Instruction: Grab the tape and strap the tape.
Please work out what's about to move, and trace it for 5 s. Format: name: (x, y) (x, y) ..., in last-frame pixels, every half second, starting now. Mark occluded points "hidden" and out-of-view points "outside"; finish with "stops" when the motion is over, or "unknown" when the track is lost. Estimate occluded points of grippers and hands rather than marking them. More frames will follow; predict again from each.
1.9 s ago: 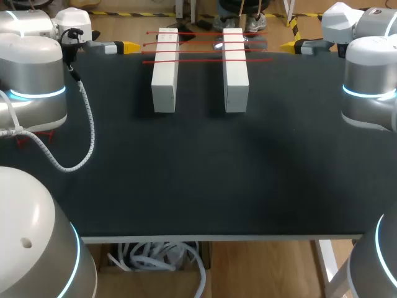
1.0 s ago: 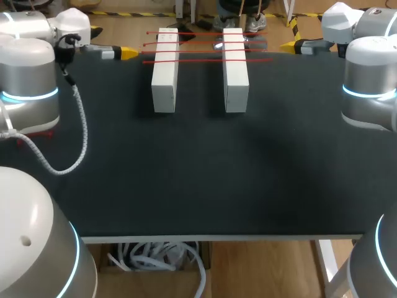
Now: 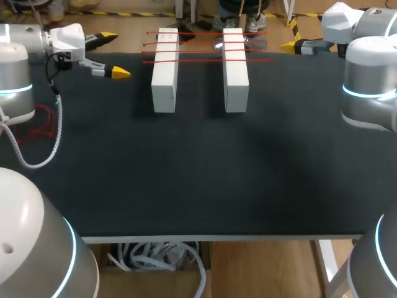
robot's left gripper: (123, 53) (128, 59) (131, 61) (136, 59) (142, 59) (143, 61) (143, 61) (141, 53) (140, 40) (144, 26) (146, 18)

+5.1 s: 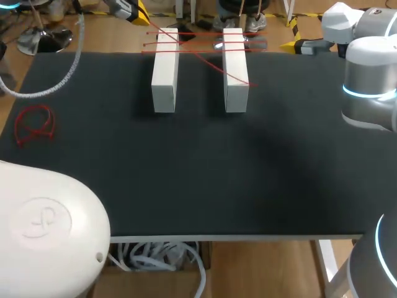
red zip tie: (200, 56) (180, 51) (186, 36) (187, 35) (186, 36) (186, 33) (190, 23) (201, 20) (208, 14) (212, 13) (206, 15)
robot's left gripper: (145, 18) (141, 0) (141, 2) (139, 7) (139, 9) (139, 6) (134, 3) (134, 8) stops
robot's right gripper: (301, 32) (301, 32) (301, 32) (301, 32) (301, 32) (301, 32) (301, 32) (301, 32) (301, 32) (301, 32) (313, 26)

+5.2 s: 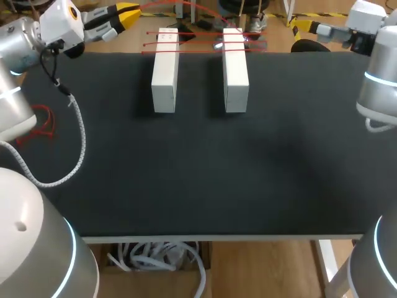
robot's right gripper: (314, 29) (314, 38) (303, 44) (302, 46) (288, 58) (275, 53) (272, 43) (267, 37) (266, 34) (263, 31) (260, 30)

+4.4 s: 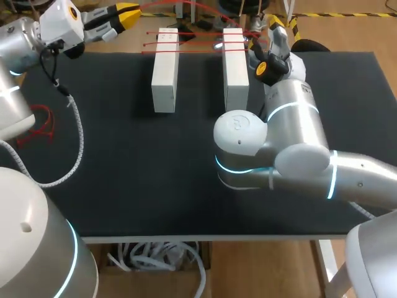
red zip tie: (209, 14) (210, 13) (211, 13) (212, 12) (213, 10) (214, 9) (214, 9) (211, 12) (209, 20) (213, 25) (216, 25)
robot's left gripper: (134, 10) (134, 10) (134, 10) (134, 10) (134, 10) (134, 10) (134, 10) (126, 10) outside outside outside
robot's right gripper: (264, 32) (261, 30) (260, 32) (260, 30) (260, 27) (265, 22) stops

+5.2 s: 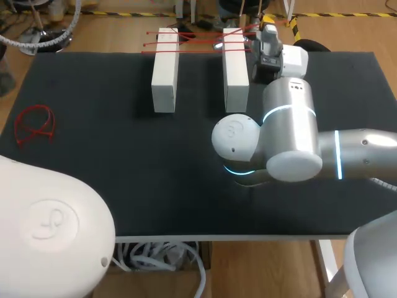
red zip tie: (216, 25) (218, 25) (220, 25) (221, 28) (220, 35) (220, 38) (217, 37) (215, 37) (209, 35) (203, 33) (203, 32)
robot's left gripper: outside outside outside outside (163, 6) (162, 11) stops
robot's right gripper: (265, 22) (265, 22) (266, 22) (266, 22) (266, 22) (266, 22) (266, 22) (262, 15) (250, 3) outside outside

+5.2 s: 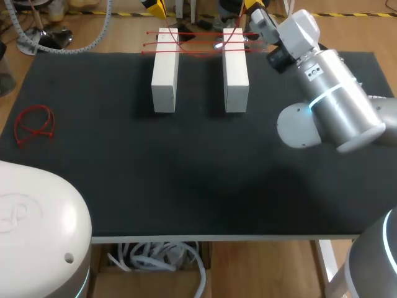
red zip tie: (203, 32) (201, 29) (200, 30) (200, 30) (199, 29) (198, 28) (198, 28) (194, 30) (193, 30) (195, 28) (198, 27)

